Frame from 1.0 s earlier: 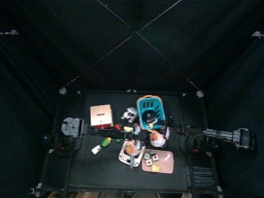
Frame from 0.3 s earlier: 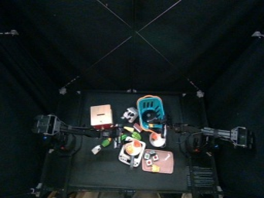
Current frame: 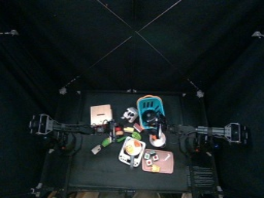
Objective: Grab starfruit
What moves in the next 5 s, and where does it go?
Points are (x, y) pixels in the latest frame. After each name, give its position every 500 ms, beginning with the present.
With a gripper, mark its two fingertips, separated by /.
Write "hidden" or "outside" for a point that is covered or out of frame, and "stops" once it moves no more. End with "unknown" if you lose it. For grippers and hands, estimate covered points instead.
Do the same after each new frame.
teal basket with orange handles: (151, 113) (151, 113) (151, 113) (152, 112) (154, 111) (157, 111) (160, 111) stops
black round lid: (149, 116) (149, 116) (149, 116) (150, 115) (152, 115) (155, 115) (158, 115) (158, 112) stops
yellow toy starfruit: hidden hidden (151, 125) (152, 124) (153, 123) (154, 123) (155, 123) (156, 120) stops
robot's left gripper: (127, 127)/(127, 136) (117, 115)/(119, 124) (109, 116)/(111, 125) stops
robot's right gripper: (145, 132)/(146, 125) (137, 132)/(141, 126) (133, 136)/(137, 130) (133, 137)/(137, 131) (134, 137)/(139, 131) (132, 137)/(138, 131) (133, 136)/(138, 131) (134, 135)/(137, 131) (133, 134)/(137, 130) (133, 136)/(138, 130) (133, 137)/(138, 131)

